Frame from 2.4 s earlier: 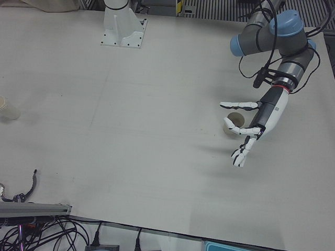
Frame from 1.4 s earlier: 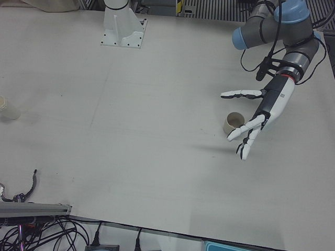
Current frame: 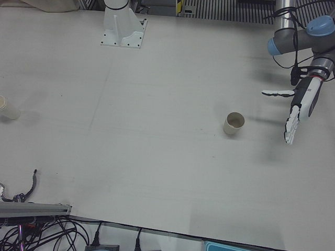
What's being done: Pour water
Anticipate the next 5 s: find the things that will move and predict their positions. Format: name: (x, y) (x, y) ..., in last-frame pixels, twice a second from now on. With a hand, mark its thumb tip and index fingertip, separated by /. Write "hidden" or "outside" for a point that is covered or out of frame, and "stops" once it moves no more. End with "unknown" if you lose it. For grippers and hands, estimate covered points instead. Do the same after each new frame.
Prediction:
right robot hand: (262, 93)/(287, 141) (260, 94)/(282, 141) (261, 97)/(282, 144) (261, 101)/(284, 146) (263, 107)/(295, 145) (260, 106)/(296, 142) (252, 98)/(286, 136) (246, 89)/(275, 130) (237, 93)/(261, 134) (229, 103)/(248, 143) (225, 108)/(245, 148)

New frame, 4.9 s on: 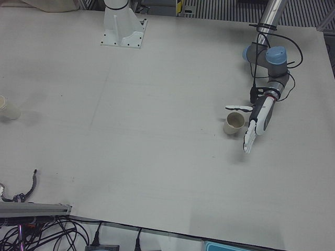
beige open cup: (234, 123) (234, 123) (233, 123) (231, 122) (230, 122) (231, 122) (232, 122) (232, 120) (228, 114) (223, 108) (221, 105)
right robot hand: (226, 108)/(246, 149) (224, 108)/(243, 148) (222, 108)/(239, 147) (222, 110)/(236, 147) (222, 112)/(231, 143) (222, 114)/(224, 133) (223, 113)/(224, 129) (222, 112)/(224, 125) (218, 105)/(220, 119) (213, 99)/(215, 113) (210, 96)/(212, 110)

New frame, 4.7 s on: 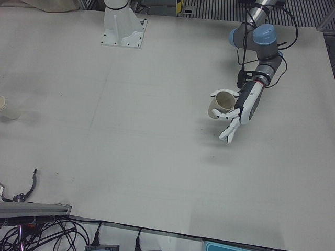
beige open cup: (221, 105) (220, 104) (219, 104) (218, 104) (219, 104) (220, 103) (221, 103) (226, 101) (231, 99) (237, 97) (237, 98)
right robot hand: (210, 96)/(213, 110) (209, 96)/(211, 110) (208, 95)/(210, 110) (207, 95)/(209, 110) (207, 95)/(210, 109) (208, 94)/(210, 109) (209, 93)/(211, 108) (215, 92)/(217, 106) (220, 90)/(222, 104) (225, 88)/(228, 102) (226, 89)/(228, 103)

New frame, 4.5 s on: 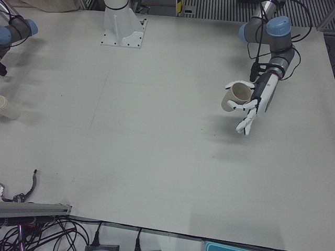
beige open cup: (237, 97) (237, 98) (237, 99) (238, 99) (239, 100) (239, 100) (240, 99) (240, 98) (235, 97) (208, 92) (172, 88)
tall cream paper cup: (7, 108) (7, 108) (7, 108) (7, 108) (6, 109) (7, 108) (7, 107) (5, 106) (1, 108) hidden hidden
right robot hand: (225, 88)/(228, 102) (226, 89)/(228, 103) (226, 90)/(229, 104) (227, 91)/(230, 105) (228, 91)/(230, 105) (228, 91)/(231, 105) (229, 90)/(232, 104) (229, 89)/(232, 103) (224, 88)/(226, 101) (197, 83)/(196, 97) (165, 78)/(158, 92)
left robot hand: outside outside (6, 96)/(0, 123) (9, 99)/(0, 123) (13, 100)/(0, 122) (18, 98)/(0, 118) (19, 99)/(2, 113) (16, 100)/(4, 111) (11, 100)/(0, 111) outside outside

